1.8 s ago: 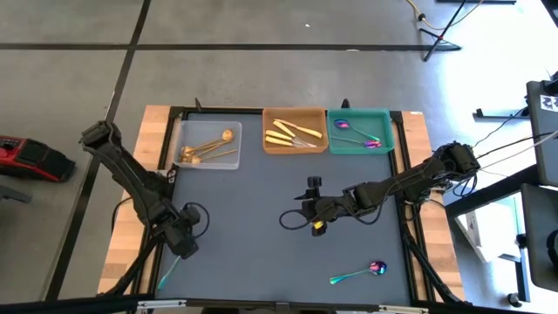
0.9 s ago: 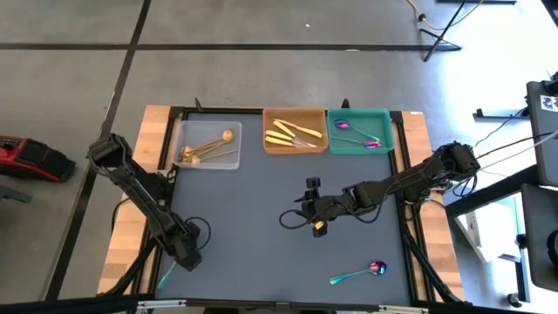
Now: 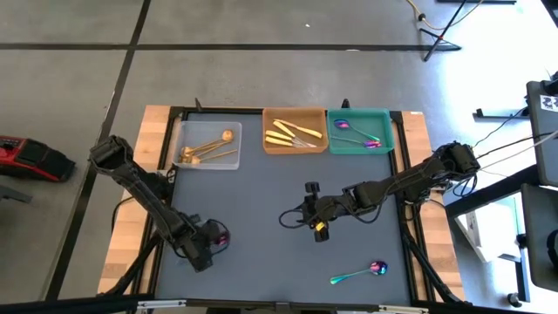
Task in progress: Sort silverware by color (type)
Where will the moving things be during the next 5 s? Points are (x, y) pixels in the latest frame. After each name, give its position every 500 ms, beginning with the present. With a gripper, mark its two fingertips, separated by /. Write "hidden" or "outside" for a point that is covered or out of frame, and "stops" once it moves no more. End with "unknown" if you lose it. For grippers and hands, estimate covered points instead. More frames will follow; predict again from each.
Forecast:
iridescent spoon with teal handle: (202, 247) (236, 222) (263, 215) (275, 219) (275, 217) (274, 216) (279, 210) (292, 197) (317, 169) (342, 141) (356, 129)
robot's left gripper: (207, 247)/(208, 248) (246, 219)/(246, 220) (269, 217)/(269, 217) (276, 219)/(276, 221) (259, 217)/(259, 222) (253, 219)/(253, 224) (254, 220)/(255, 225) (254, 221)/(254, 227) (254, 221)/(254, 226) (255, 216)/(256, 221) (255, 215)/(256, 221)
robot's right gripper: (297, 220)/(295, 210) (298, 221)/(297, 211) (309, 222)/(310, 213) (304, 223)/(305, 214) (286, 229)/(286, 214) (277, 222)/(277, 212) (277, 216)/(277, 215) (297, 194)/(297, 193) (338, 152)/(338, 151) (355, 129)/(355, 128) (358, 127)/(359, 126)

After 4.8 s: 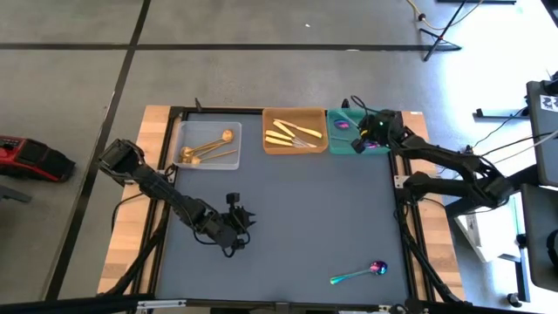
iridescent spoon with teal handle: (361, 272) (361, 272) (361, 272) (361, 272) (361, 272) (359, 271) (353, 262) (343, 221) (347, 161) (349, 131) (350, 126)
robot's left gripper: (255, 216)/(256, 222) (256, 215)/(257, 220) (258, 217)/(259, 223) (265, 247)/(264, 253) (285, 279)/(285, 285) (288, 292)/(288, 298) (290, 288)/(289, 295) (291, 287)/(289, 294) (273, 250)/(272, 256) (261, 211)/(261, 217) (264, 198)/(264, 204)
robot's right gripper: (358, 127)/(358, 126) (356, 127)/(362, 123) (327, 169)/(328, 162) (327, 221)/(325, 212) (353, 270)/(348, 260) (356, 273)/(353, 264) (351, 265)/(350, 263) (341, 225)/(341, 224) (343, 163)/(343, 163) (351, 124)/(351, 123) (352, 125)/(352, 125)

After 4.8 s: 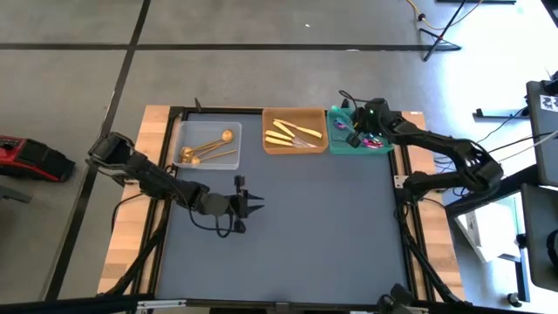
robot's left gripper: (264, 200)/(264, 205) (264, 193)/(264, 198) (246, 183)/(246, 188) (232, 179)/(232, 185) (229, 176)/(229, 182) (229, 179)/(229, 184) (229, 178)/(229, 183) (229, 179)/(229, 179) (229, 184)/(229, 184) (226, 187)/(226, 187) (221, 172)/(221, 172)
robot's right gripper: (351, 122)/(351, 122) (353, 125)/(357, 120) (334, 134)/(337, 128) (318, 170)/(318, 168) (326, 175)/(326, 175) (343, 168)/(343, 168) (351, 164)/(351, 164) (350, 170)/(350, 170) stops

